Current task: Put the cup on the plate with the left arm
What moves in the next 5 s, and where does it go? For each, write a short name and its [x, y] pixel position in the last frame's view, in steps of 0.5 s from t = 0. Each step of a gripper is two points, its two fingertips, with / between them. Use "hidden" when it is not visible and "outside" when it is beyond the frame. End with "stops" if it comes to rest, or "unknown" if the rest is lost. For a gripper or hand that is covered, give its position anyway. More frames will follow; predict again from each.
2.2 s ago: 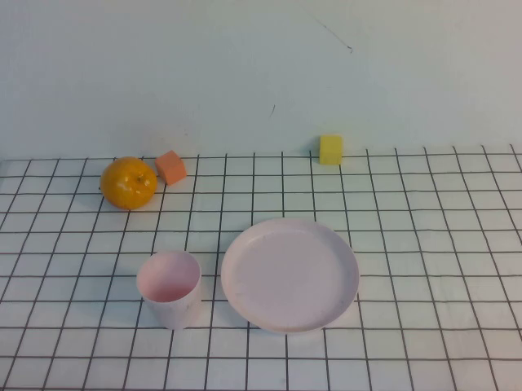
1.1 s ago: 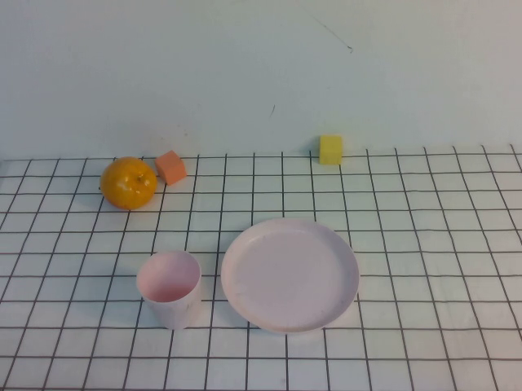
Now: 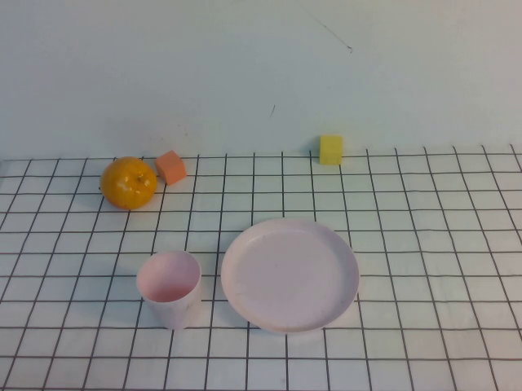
pink cup: [170, 289] [170, 289] [170, 289] [170, 289] [170, 289] [170, 289] [170, 289] [205, 279] [250, 267] [294, 254] [299, 250]
robot's left gripper: outside outside outside outside outside [71, 213]/[118, 206] [131, 256]/[170, 262] [164, 274]/[165, 274] [274, 246]/[274, 246] [268, 247]/[279, 250] [240, 152]/[262, 160]

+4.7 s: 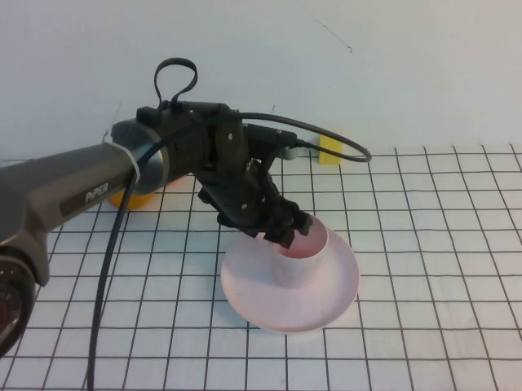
robot's left gripper: [262, 234]/[291, 241] [219, 80]/[224, 81] [170, 55]/[170, 55] [108, 87]/[109, 87] outside outside outside outside outside stops

